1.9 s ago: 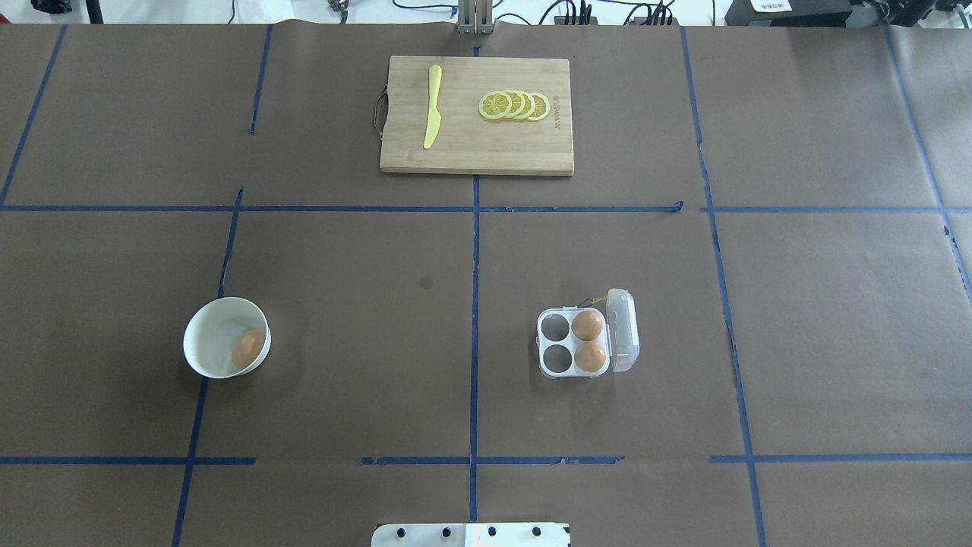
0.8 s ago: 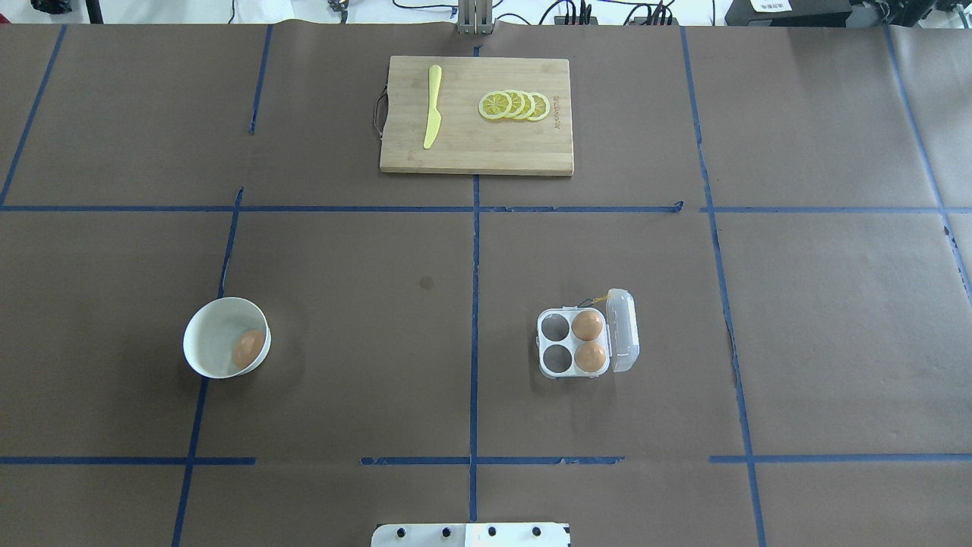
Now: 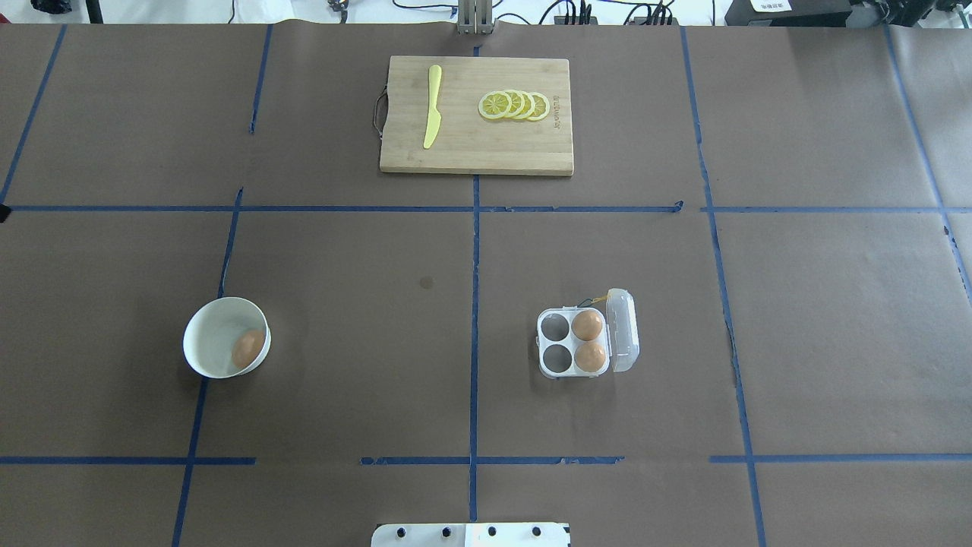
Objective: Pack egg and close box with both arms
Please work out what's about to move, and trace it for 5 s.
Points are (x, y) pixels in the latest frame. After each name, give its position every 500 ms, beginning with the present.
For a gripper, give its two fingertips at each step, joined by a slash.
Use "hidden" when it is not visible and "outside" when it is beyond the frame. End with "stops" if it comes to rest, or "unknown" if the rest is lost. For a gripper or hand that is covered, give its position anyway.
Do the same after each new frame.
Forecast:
robot's left gripper: (7, 211)/(52, 232) (109, 266)/(157, 279) (160, 302)/(208, 311) (191, 320)/(229, 329) (207, 334)/(242, 343) (217, 334)/(252, 343) (224, 336)/(258, 345) (231, 342)/(262, 350) stops

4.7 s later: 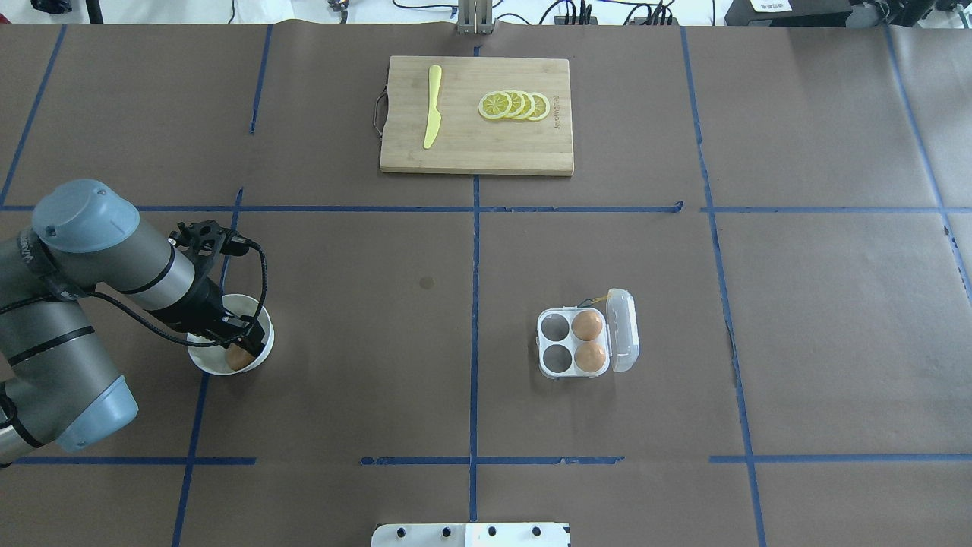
brown egg: (238, 354) (283, 335) (328, 315) (373, 296) (476, 309) (533, 327) (552, 336) (558, 347) stops
robot's left gripper: (234, 344)/(258, 350) (233, 339)/(257, 345) (244, 313)/(269, 319) (357, 286)/(385, 288) (465, 294)/(494, 297) (518, 315)/(547, 319) (536, 324)/(565, 328) (540, 333)/(570, 336) (531, 331)/(584, 337) (521, 303)/(580, 308) (432, 249)/(487, 254)
robot's right gripper: outside outside outside outside outside outside outside outside outside outside (862, 211)/(915, 214)

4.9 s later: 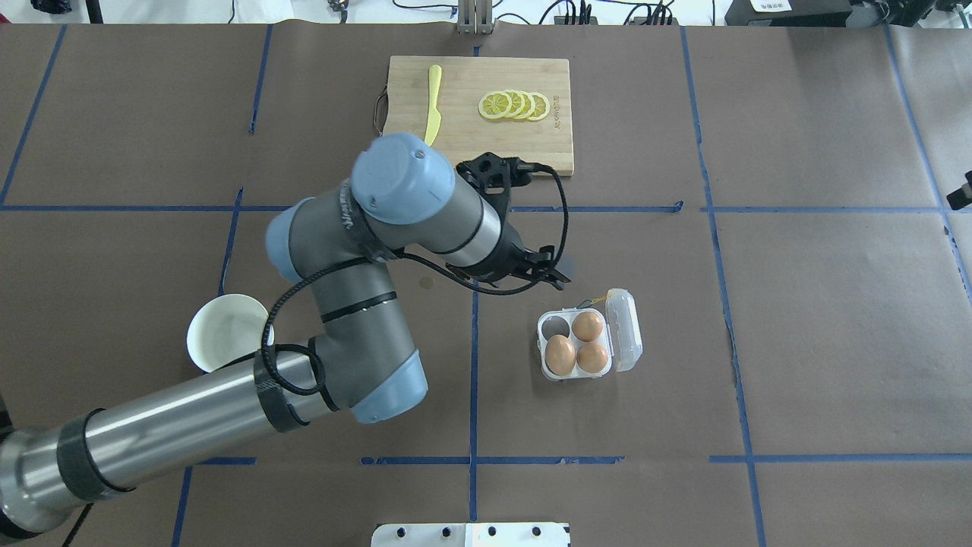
robot's left gripper: (465, 262)/(521, 266) (359, 217)/(410, 226) (331, 199)/(380, 209) (323, 191)/(373, 201) (279, 176)/(327, 189) (154, 140)/(197, 164) outside/(17, 116) outside outside outside outside
robot's right gripper: (903, 208)/(956, 208) (742, 240)/(793, 248) (629, 287)/(681, 296) (526, 296)/(584, 308) (547, 283)/(607, 298) (687, 239)/(747, 244) (892, 166)/(952, 164) outside outside outside outside

